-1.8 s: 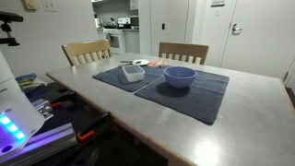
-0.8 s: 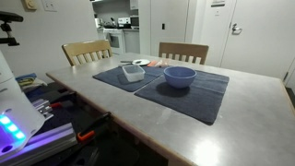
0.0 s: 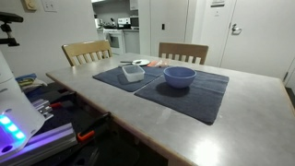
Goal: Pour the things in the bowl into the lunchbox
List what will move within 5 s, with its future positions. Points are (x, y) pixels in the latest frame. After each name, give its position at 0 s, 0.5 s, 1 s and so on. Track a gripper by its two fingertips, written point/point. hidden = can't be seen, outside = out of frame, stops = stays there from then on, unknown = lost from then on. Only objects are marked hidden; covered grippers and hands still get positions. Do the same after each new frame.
gripper: outside outside/(124, 5) outside/(129, 5) (165, 2)/(148, 8) (185, 21)/(168, 23) (193, 42)/(179, 38) (188, 64)/(177, 56) (186, 78)/(176, 69) (186, 88)/(178, 76) (184, 92)/(178, 82) (181, 87)/(179, 84)

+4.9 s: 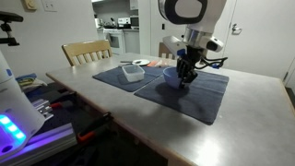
blue bowl: (179, 77) (171, 74) (167, 62) (161, 47) (146, 44) (134, 46) (132, 48) (134, 51) (137, 55) (141, 55) (143, 54)
gripper: (182, 88)/(179, 84) (178, 81)/(177, 81) (175, 66)/(175, 66) (172, 47)/(171, 47) (155, 43)/(154, 42) (145, 43)/(144, 43) (142, 44)/(141, 44) (145, 46)/(144, 47) (148, 49)/(147, 49) (149, 48)/(149, 48) (152, 45)/(152, 46)

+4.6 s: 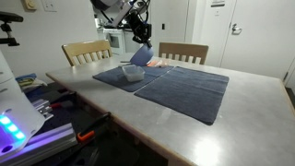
blue bowl: (142, 55) (144, 54) (144, 53) (139, 53) (139, 55) (141, 53) (141, 51) (140, 49) (140, 48) (140, 46) (139, 45)
gripper: (150, 47)/(149, 48) (152, 45)/(151, 46) (147, 41)/(147, 42) (142, 43)/(141, 44) (141, 44)/(141, 45) (143, 40)/(142, 41) (142, 38)/(142, 39) (139, 37)/(139, 38) (139, 35)/(139, 36) (139, 32)/(139, 33) (138, 31)/(138, 32)

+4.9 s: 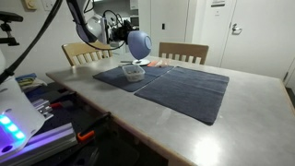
blue bowl: (139, 45) (138, 44) (137, 43) (136, 43) (136, 41) (136, 36) (140, 31) (143, 39) (146, 49) (152, 55) (161, 48)
gripper: (138, 31)/(138, 32) (136, 30)/(136, 31) (135, 29)/(136, 30) (135, 29)/(135, 30) (135, 27)/(135, 28) (140, 22)/(139, 23) (150, 16)/(149, 17) (153, 26)/(152, 27) (154, 43)/(153, 43) (155, 55)/(155, 55) (160, 54)/(160, 54)

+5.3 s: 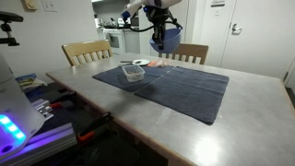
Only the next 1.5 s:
blue bowl: (165, 41) (160, 47) (159, 63) (159, 71)
gripper: (162, 49)/(162, 49) (154, 56)/(154, 55) (146, 75)/(147, 75) (151, 78)/(152, 77)

